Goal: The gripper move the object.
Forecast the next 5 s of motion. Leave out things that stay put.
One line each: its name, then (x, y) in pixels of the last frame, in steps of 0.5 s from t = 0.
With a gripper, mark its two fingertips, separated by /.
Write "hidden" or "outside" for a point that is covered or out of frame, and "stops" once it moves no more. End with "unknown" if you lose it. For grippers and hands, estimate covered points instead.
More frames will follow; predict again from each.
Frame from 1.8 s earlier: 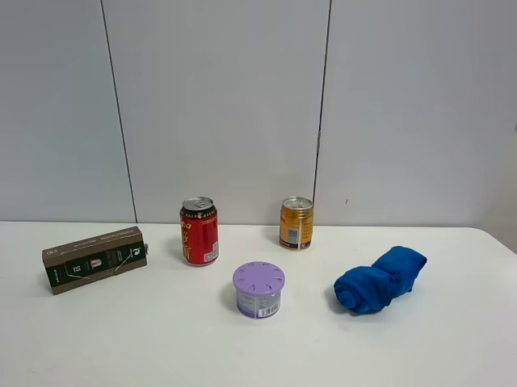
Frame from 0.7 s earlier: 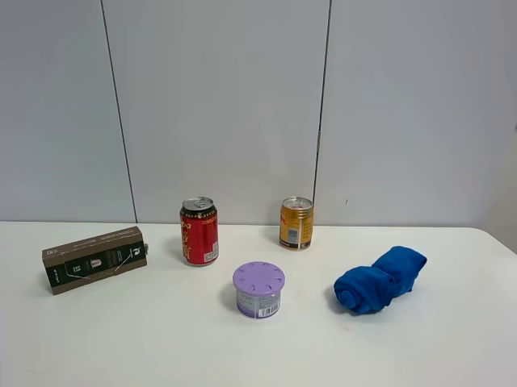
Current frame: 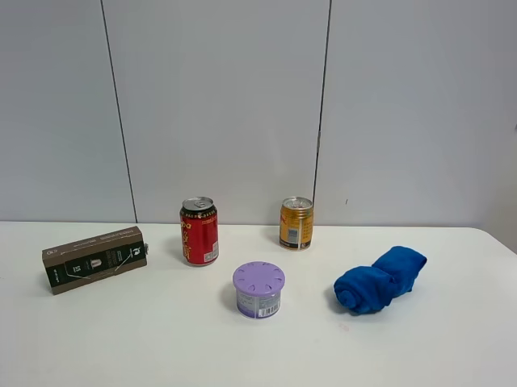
black robot gripper: outside outside outside (485, 135)/(515, 161) (473, 130)/(515, 161) (426, 154)/(491, 191) (420, 196)/(496, 230) (416, 223)/(487, 256) (371, 230)/(431, 259) (358, 254)/(417, 283) (358, 269)/(411, 297)

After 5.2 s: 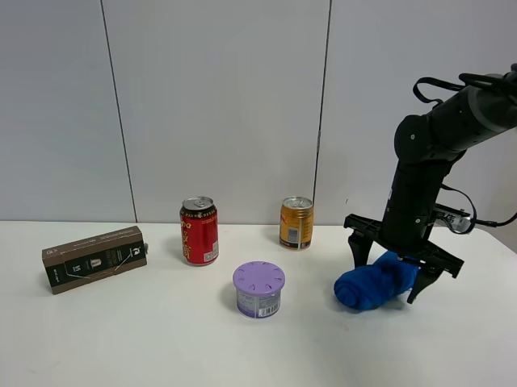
rolled blue towel: (379, 277) (379, 275) (381, 247) (323, 180) (221, 188) (168, 231) (154, 268) (151, 295) (150, 302) (151, 295) (151, 295)
black robot gripper: (359, 275)/(409, 302) (361, 276)/(401, 301) (369, 250)/(391, 263) (306, 186)/(336, 189) (202, 196)/(236, 193) (152, 240)/(182, 234) (140, 279)/(166, 269) (135, 305)/(162, 292) (131, 311)/(166, 295) (106, 270)/(179, 255) (95, 195)/(181, 187)

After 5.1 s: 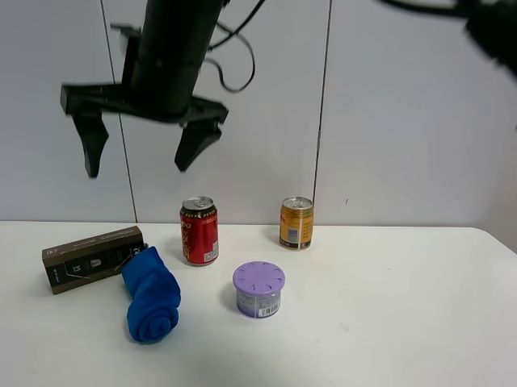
black robot gripper: (92, 177)/(181, 170) (139, 23)/(229, 24) outside (373, 17)/(451, 1) outside outside outside outside outside outside outside

